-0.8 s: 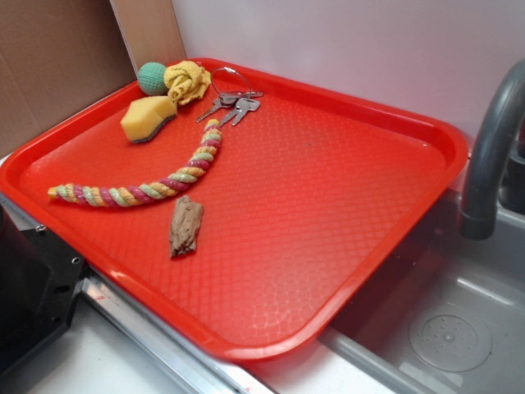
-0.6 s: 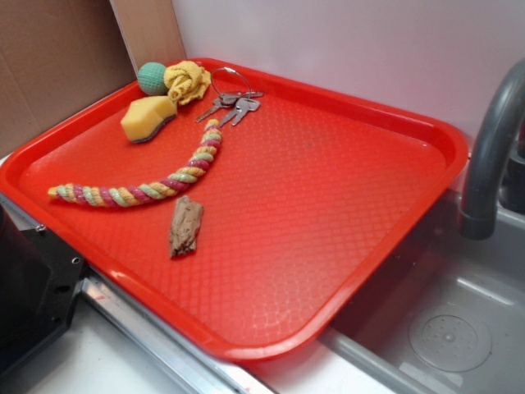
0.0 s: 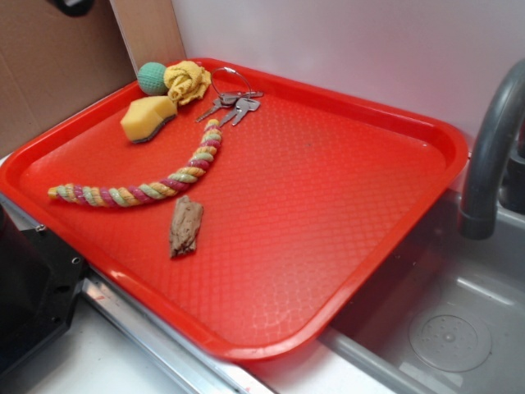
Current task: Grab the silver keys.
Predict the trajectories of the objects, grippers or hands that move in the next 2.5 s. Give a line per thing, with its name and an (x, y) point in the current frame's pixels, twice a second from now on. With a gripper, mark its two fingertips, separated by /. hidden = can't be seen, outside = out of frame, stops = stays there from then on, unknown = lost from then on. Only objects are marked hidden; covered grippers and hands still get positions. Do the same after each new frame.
robot's right gripper: outside outside outside/(144, 18) (182, 18)/(198, 46) (223, 42)/(236, 72) (254, 69)/(265, 92)

